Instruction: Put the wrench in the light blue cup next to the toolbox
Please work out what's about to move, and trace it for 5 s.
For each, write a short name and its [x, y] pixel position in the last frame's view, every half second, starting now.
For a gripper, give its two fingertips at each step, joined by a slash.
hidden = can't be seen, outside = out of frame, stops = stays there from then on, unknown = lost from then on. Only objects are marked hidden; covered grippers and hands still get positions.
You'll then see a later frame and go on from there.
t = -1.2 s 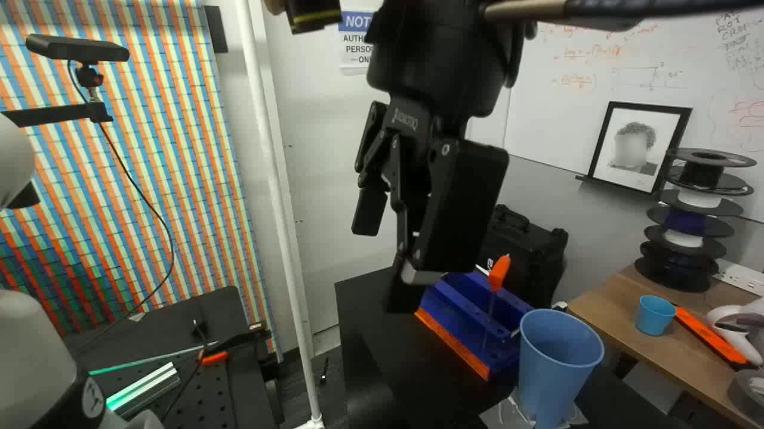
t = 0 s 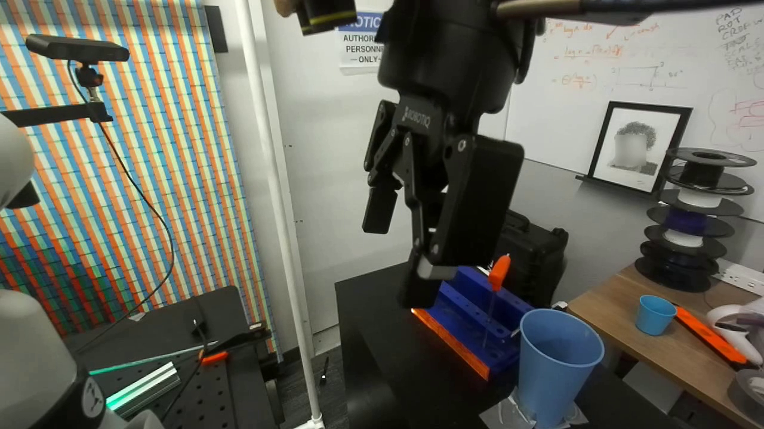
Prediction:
orange T-handle hex wrench: [494, 297] [494, 297] [494, 297] [495, 297] [502, 302] [515, 298] [517, 260] [568, 229] [563, 275] [548, 333] [562, 344]
gripper: [415, 305]/[376, 238] [513, 287]/[449, 242] [551, 287]/[484, 255] [542, 292]/[481, 269] [519, 304]/[494, 295] [527, 298]/[511, 293] [527, 253]/[511, 248] [579, 201]/[558, 198] [591, 260]/[570, 253] [551, 329]/[535, 318] [593, 304]/[534, 271]

